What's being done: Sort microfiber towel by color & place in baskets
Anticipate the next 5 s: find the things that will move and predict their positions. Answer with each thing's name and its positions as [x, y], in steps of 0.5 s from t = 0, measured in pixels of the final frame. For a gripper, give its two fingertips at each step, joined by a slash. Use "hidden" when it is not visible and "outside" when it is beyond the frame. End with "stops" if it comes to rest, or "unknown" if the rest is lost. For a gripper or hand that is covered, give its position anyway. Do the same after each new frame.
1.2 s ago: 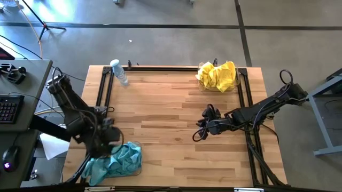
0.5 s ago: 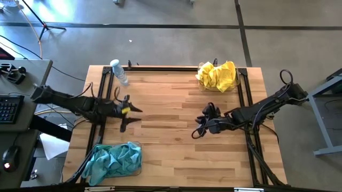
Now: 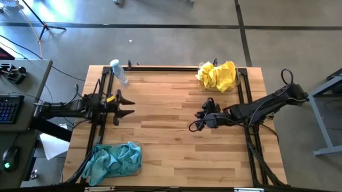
robot's right gripper: [195, 115]/[197, 114] [195, 115]/[197, 113] [197, 115]/[198, 113] [198, 112]/[198, 112] [195, 110]/[195, 110] [204, 114]/[204, 114] [214, 109]/[214, 109] [216, 109]/[216, 109] [217, 112]/[217, 112] stops

